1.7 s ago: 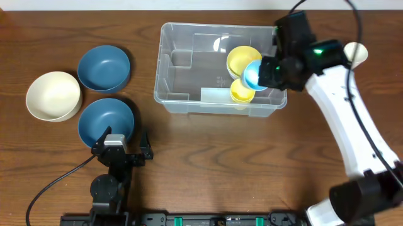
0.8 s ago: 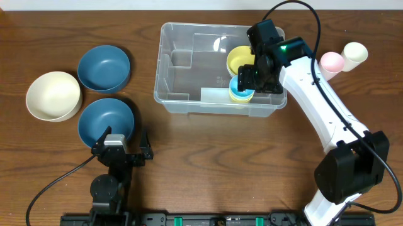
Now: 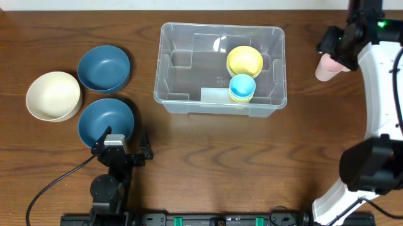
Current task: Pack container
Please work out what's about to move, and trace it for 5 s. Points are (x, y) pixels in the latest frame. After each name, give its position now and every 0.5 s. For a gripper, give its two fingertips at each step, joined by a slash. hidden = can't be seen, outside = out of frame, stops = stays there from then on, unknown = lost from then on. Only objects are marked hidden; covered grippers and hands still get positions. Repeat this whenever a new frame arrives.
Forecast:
pink cup: (329, 67) (329, 67) (328, 67) (332, 58) (336, 50) (284, 53) (248, 71) (242, 80) (242, 85) stops
robot's right gripper: (321, 47)/(342, 58) (331, 62)/(347, 73) (334, 66)/(346, 75) (336, 77)/(336, 77) (344, 61)/(344, 61) (291, 54)/(291, 54) (253, 75)/(253, 75) (247, 80)/(267, 83) (270, 53)/(294, 60) (350, 53)/(368, 69) (357, 53)/(372, 67)

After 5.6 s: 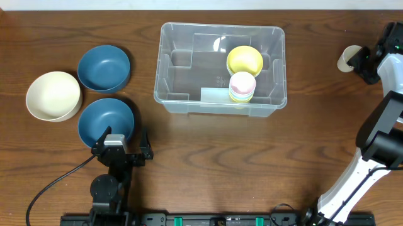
cream cup: (349, 59) (346, 68) (307, 45) (254, 61) (248, 75) (244, 81) stops
robot's left gripper: (111, 127)/(144, 127) (111, 127)/(144, 127) (111, 127)/(144, 127) (111, 127)/(144, 127) (111, 127)/(144, 127) (111, 127)/(144, 127) (111, 127)/(144, 127) (109, 127)/(143, 127) (108, 137)/(142, 135) (117, 124)/(149, 119) (121, 126)/(150, 124)
robot's right gripper: (354, 63)/(365, 73) (356, 75)/(356, 75) (331, 33)/(331, 33) (263, 63)/(263, 63) (260, 76)/(260, 76) (242, 77)/(267, 78) (275, 46)/(308, 55) (335, 43)/(365, 62) stops

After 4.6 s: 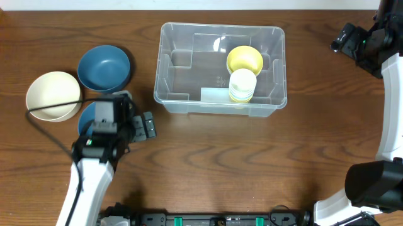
dark blue bowl: (106, 123) (106, 123) (105, 121) (100, 117) (105, 103) (136, 65) (170, 41) (190, 42) (194, 53) (192, 58) (198, 65)
robot's left gripper: (121, 124)/(151, 119) (124, 128)/(146, 126) (133, 129)/(134, 129) (129, 125)/(129, 125) (126, 105)/(127, 105) (159, 76)/(160, 76) (211, 55)/(212, 55) (218, 61)/(219, 62) (219, 68)/(220, 68) (216, 72)/(218, 72) (212, 68)/(222, 74)

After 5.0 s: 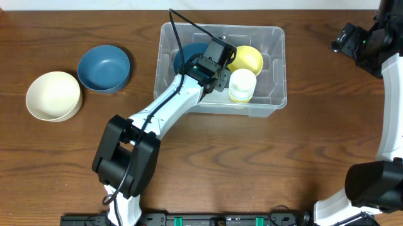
dark blue bowl: (104, 69) (104, 69) (104, 69) (104, 69) (104, 69) (100, 75) (116, 64) (156, 35) (187, 46) (196, 53) (198, 59)
robot's left gripper: (212, 68)/(222, 74) (183, 36)/(202, 43) (110, 33)/(131, 33) (119, 47)/(141, 50) (119, 68)/(135, 69) (127, 74)/(128, 74) (126, 56)/(126, 56) (187, 49)/(188, 49) (214, 62)/(214, 62) (218, 67)/(218, 67) (211, 61)/(221, 69)

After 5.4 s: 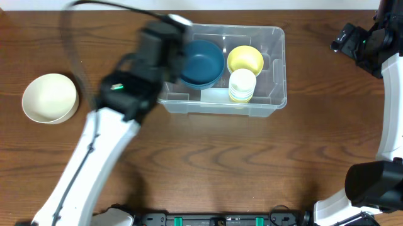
cream bowl: (50, 99) (50, 99) (50, 99) (52, 99) (57, 100) (76, 76) (99, 43) (161, 43) (198, 46) (197, 53) (196, 59)
robot's left gripper: (161, 42)/(178, 50) (66, 63)/(85, 59) (59, 77)/(76, 71) (68, 93)/(83, 88) (84, 90)/(84, 89) (96, 75)/(96, 75) (137, 38)/(138, 38) (227, 54)/(227, 54) (225, 68)/(225, 68) (213, 62)/(216, 65) (213, 62)/(219, 66)

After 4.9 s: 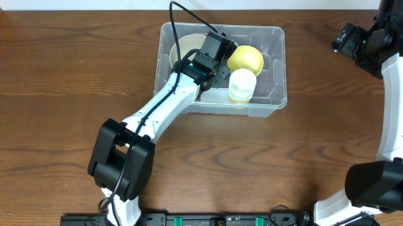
robot's left gripper: (213, 62)/(218, 66) (200, 57)/(216, 66) (157, 63)/(195, 83) (122, 107)/(163, 129) (62, 152)/(112, 157) (74, 128)/(117, 125) (99, 115)/(136, 116) (107, 123)/(142, 124) (111, 126)/(145, 128) stops

